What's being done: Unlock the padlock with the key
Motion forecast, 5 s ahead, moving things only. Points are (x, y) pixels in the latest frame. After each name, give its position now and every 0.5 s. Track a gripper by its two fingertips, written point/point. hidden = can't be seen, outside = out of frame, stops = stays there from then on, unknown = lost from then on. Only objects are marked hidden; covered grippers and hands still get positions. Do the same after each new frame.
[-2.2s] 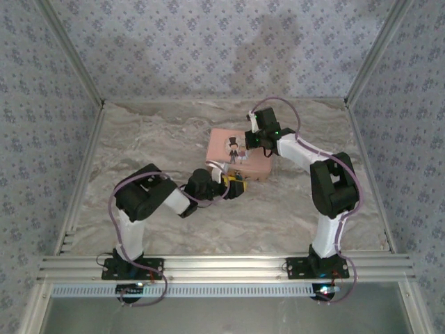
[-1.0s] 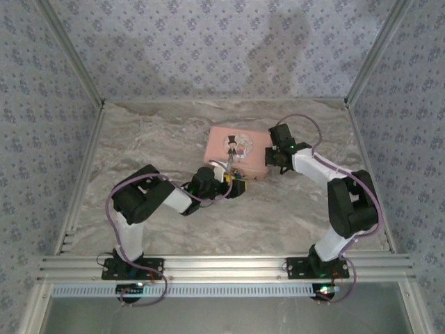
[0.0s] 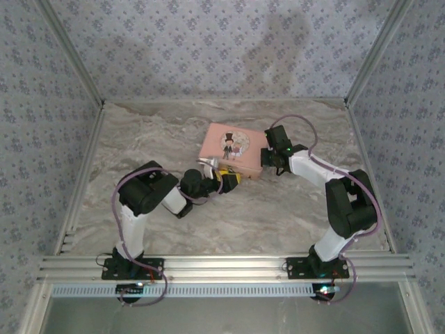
robot's left gripper: (229, 173)/(239, 175) (232, 174)/(240, 175) (234, 174)/(241, 175) (233, 178)/(241, 179) (227, 174)/(237, 174) (224, 174)/(232, 174) (223, 176)/(232, 177) (224, 173)/(234, 174) (225, 173)/(230, 172) stops

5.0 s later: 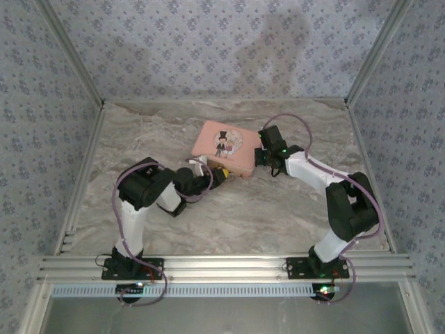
pink box with cartoon lid: (226, 149) (226, 148) (231, 150) (238, 154) (242, 151) (244, 148) stops
small blue padlock: (222, 171) (222, 171) (225, 172) (229, 175) (233, 168) (237, 163) (238, 161) (238, 160) stops
small silver key: (229, 177) (229, 177) (231, 178) (235, 179) (240, 176) (245, 174) (246, 170) (245, 168) (245, 166) stops
robot's left gripper: (223, 173)/(227, 172) (224, 173)/(225, 172) (224, 174)/(225, 173) (230, 178)/(231, 177) (235, 171)/(236, 171) (239, 164)/(240, 163) (240, 163)/(241, 162) (241, 161)/(242, 160) stops
robot's right gripper: (263, 155)/(263, 155) (263, 155)/(263, 155) (265, 152)/(266, 152) (261, 173)/(261, 173) (258, 181)/(258, 181) (253, 178)/(254, 178) (250, 174)/(250, 174) (249, 169)/(249, 169) (249, 167)/(249, 167) (249, 165)/(249, 165) (248, 163)/(249, 163)

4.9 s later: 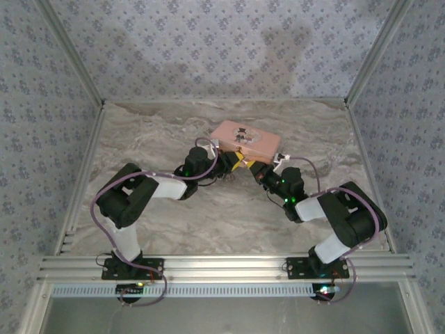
robot's right gripper: (248, 163)/(249, 164) (248, 164)/(248, 164) (248, 164)/(248, 164) (248, 163)/(248, 163) (248, 163)/(248, 163) (246, 162)/(246, 162) (245, 164)/(246, 164) (247, 166)/(247, 166) (253, 172)/(253, 172) (252, 167)/(252, 168) (249, 167)/(249, 167)

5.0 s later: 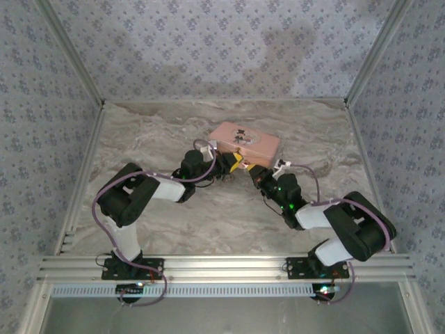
small silver key: (245, 165) (245, 164) (245, 163) (244, 161) (242, 159) (240, 157) (240, 158) (241, 162) (242, 166) stops
robot's right gripper: (249, 167)/(249, 167) (248, 165)/(249, 166) (248, 164)/(248, 164) (247, 162)/(247, 162) (243, 159)/(243, 159) (241, 157)/(241, 158) (241, 162)/(242, 167) (254, 179)/(259, 183) (243, 171)/(251, 169) stops

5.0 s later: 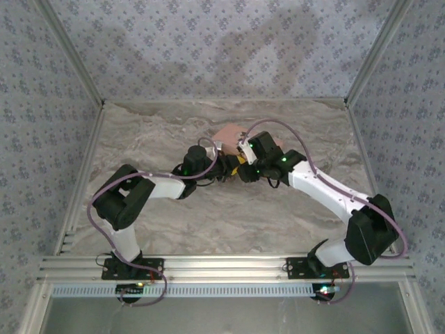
pink box with cartoon lid: (246, 148) (246, 148) (246, 148) (246, 150) (244, 153) (240, 154) (237, 151) (234, 145) stops
small blue padlock: (239, 161) (238, 161) (238, 161) (237, 163) (234, 173) (231, 177) (229, 176) (228, 173) (226, 173) stops
small silver key: (243, 167) (242, 166) (241, 166) (241, 169) (238, 179) (235, 183) (233, 183) (230, 182) (229, 181) stops
robot's left gripper: (244, 163)/(244, 163) (244, 162)/(244, 161) (244, 162)/(244, 161) (243, 163)/(243, 162) (237, 176)/(238, 176) (234, 183)/(235, 182) (228, 188)/(232, 185) (216, 177)/(224, 172) (196, 155)/(206, 149) (192, 155)/(201, 148) (191, 155)/(200, 148)
robot's right gripper: (242, 172)/(250, 167) (240, 169)/(248, 164) (245, 167)/(247, 165) (244, 167)/(245, 167) (242, 184)/(248, 180) (240, 189)/(246, 186) (235, 183)/(241, 180) (243, 175)/(250, 173) (225, 183)/(237, 179) (222, 175)/(234, 173) (224, 177)/(235, 176)

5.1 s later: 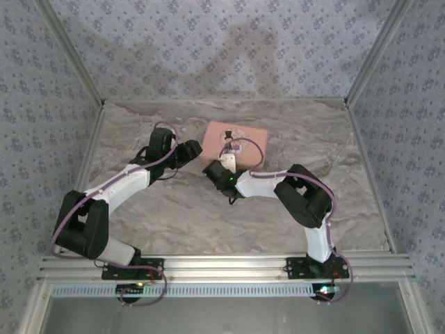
pink box with cartoon lid: (234, 145) (234, 146) (234, 149) (232, 154) (231, 154) (229, 155) (228, 157) (229, 157) stops
robot's left gripper: (191, 155)/(200, 148) (191, 156)/(200, 149) (191, 157)/(199, 150) (190, 159)/(199, 153) (191, 159)/(200, 153) (195, 156)/(202, 150) (195, 154)/(201, 150) (195, 153)/(200, 149) (198, 155)/(203, 151) (189, 160)/(197, 154) (166, 166)/(183, 156)
robot's right gripper: (224, 177)/(234, 176) (225, 177)/(230, 177) (227, 180)/(231, 180) (229, 188)/(233, 186) (229, 189)/(231, 187) (227, 186)/(228, 185) (223, 185)/(224, 185) (220, 184)/(220, 183) (214, 174)/(215, 174) (219, 181)/(219, 181) (251, 174)/(251, 174)

